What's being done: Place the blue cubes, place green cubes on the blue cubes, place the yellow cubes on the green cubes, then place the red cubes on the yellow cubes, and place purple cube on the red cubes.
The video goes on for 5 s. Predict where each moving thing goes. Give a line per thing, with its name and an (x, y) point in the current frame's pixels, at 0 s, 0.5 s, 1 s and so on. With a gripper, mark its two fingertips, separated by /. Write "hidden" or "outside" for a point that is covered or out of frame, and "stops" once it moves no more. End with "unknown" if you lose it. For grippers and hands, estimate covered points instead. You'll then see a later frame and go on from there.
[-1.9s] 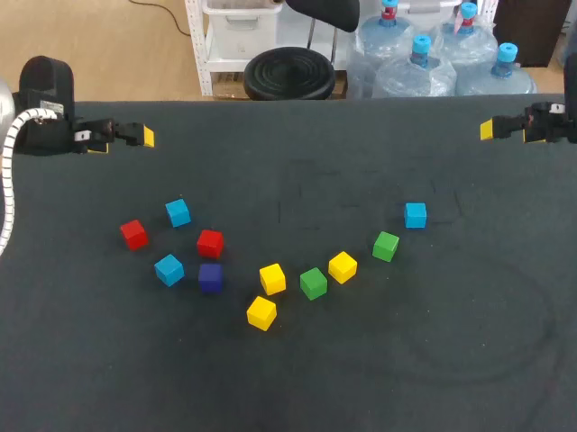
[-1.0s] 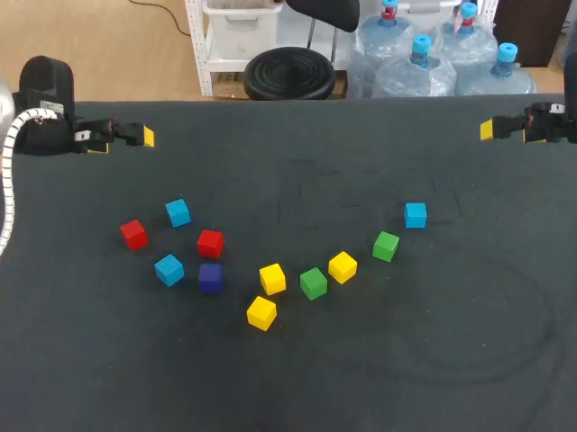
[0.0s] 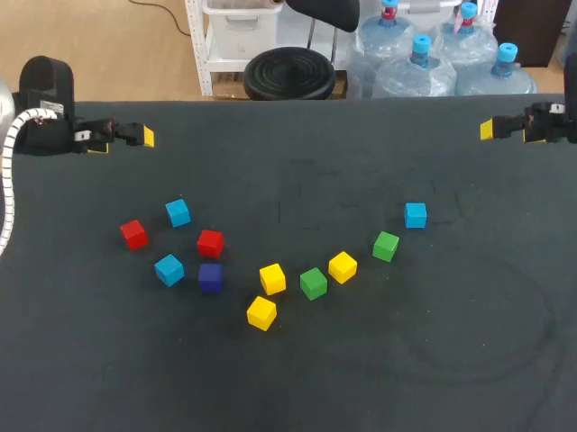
robot's left gripper: (105, 147)/(148, 142) (105, 147)/(148, 142) (141, 150)/(180, 160) (153, 153)/(189, 173) (172, 153)/(203, 185) (174, 188)/(195, 220) (182, 195)/(201, 229) (179, 195)/(202, 224) (174, 199)/(192, 232) (168, 200)/(187, 233) (169, 203)/(185, 231)

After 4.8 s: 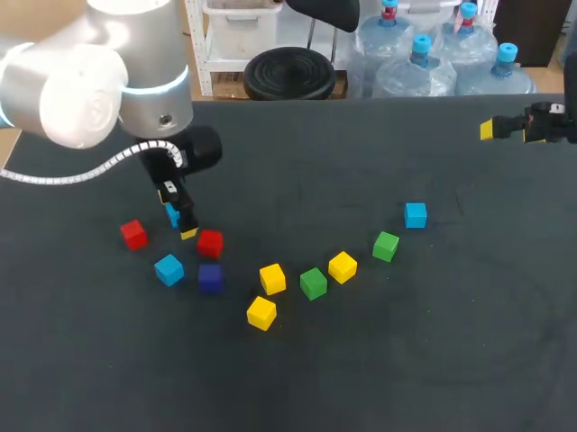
light blue cube: (178, 212) (185, 208) (192, 203) (231, 191) (250, 194) (269, 201) (290, 208) (296, 214) (292, 220) (288, 222) (287, 222)
robot's left gripper: (169, 201)/(187, 234) (174, 212)/(181, 224) (180, 205)/(186, 216) (226, 177)/(229, 190) (249, 186)/(250, 200) (262, 193)/(261, 207) (288, 201)/(289, 214) (290, 207)/(291, 219) (289, 211)/(289, 224) (285, 214)/(284, 226) (284, 214)/(283, 226)

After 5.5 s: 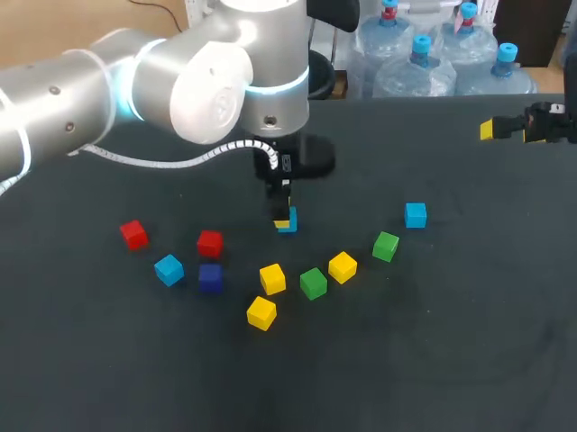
light blue cube: (169, 270) (169, 270) (169, 270) (169, 270) (169, 270) (169, 270) (169, 270) (169, 270) (169, 270) (172, 266) (178, 259)
robot's left gripper: (284, 211)/(284, 224) (271, 195)/(278, 228) (216, 179)/(242, 212) (194, 194)/(227, 230) (170, 213)/(208, 248) (163, 254)/(199, 285) (158, 254)/(189, 285) (156, 262)/(190, 289) (155, 262)/(188, 290) (164, 273)/(175, 283) (171, 257)/(181, 269)

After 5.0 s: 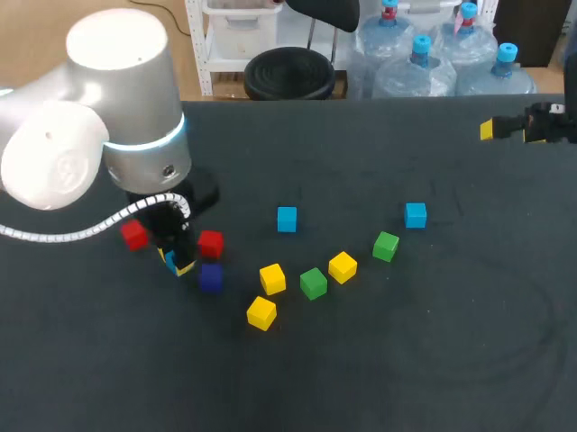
light blue cube: (178, 259) hidden (264, 184) (292, 188) (315, 194) (319, 207) (322, 220) (318, 219) (314, 217) stops
robot's left gripper: (171, 257)/(181, 269) (211, 207)/(218, 222) (258, 178)/(260, 194) (264, 175)/(267, 191) (319, 187)/(317, 202) (327, 207)/(325, 220) (320, 215)/(319, 228) (315, 214)/(315, 226) (312, 211)/(312, 223) (311, 211)/(311, 227) (299, 187)/(304, 222)

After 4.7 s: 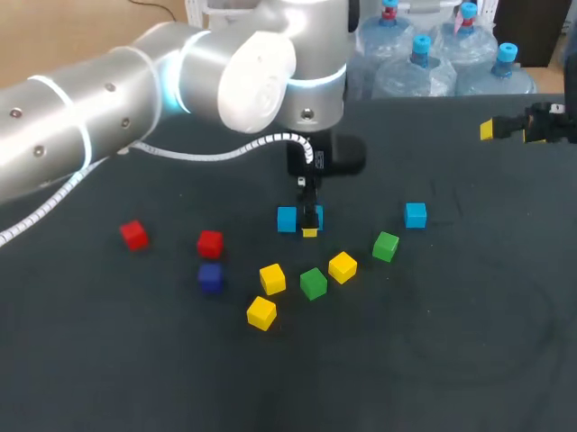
robot's left gripper: (311, 206)/(310, 232) (282, 177)/(291, 213) (227, 169)/(250, 208) (205, 177)/(229, 218) (125, 176)/(164, 211) (100, 197)/(145, 231) stops
robot's right gripper: (485, 135)/(526, 138) (485, 135)/(526, 138) (485, 135)/(526, 138) (485, 135)/(526, 138) (485, 135)/(526, 138) (468, 139)/(508, 136) (457, 160)/(492, 148) (444, 169)/(470, 151) (426, 203)/(436, 175) (428, 209)/(428, 183) (436, 217)/(429, 187)

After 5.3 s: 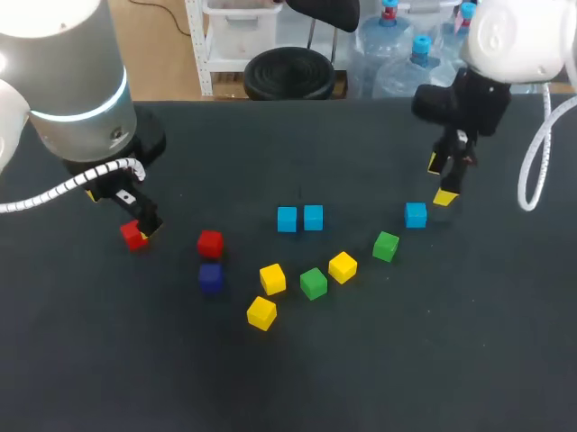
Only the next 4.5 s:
light blue cube: (415, 215) (415, 215) (415, 215) (415, 215) (414, 212) (390, 213) (366, 214) (342, 214) stops
robot's right gripper: (440, 203)/(435, 173) (420, 219)/(410, 187) (427, 222)/(418, 190) (422, 231)/(411, 201) (418, 223)/(412, 209) (407, 212)/(402, 201) (363, 212)/(358, 201) (346, 224)/(342, 213) (345, 228)/(341, 218) (342, 226)/(338, 217)

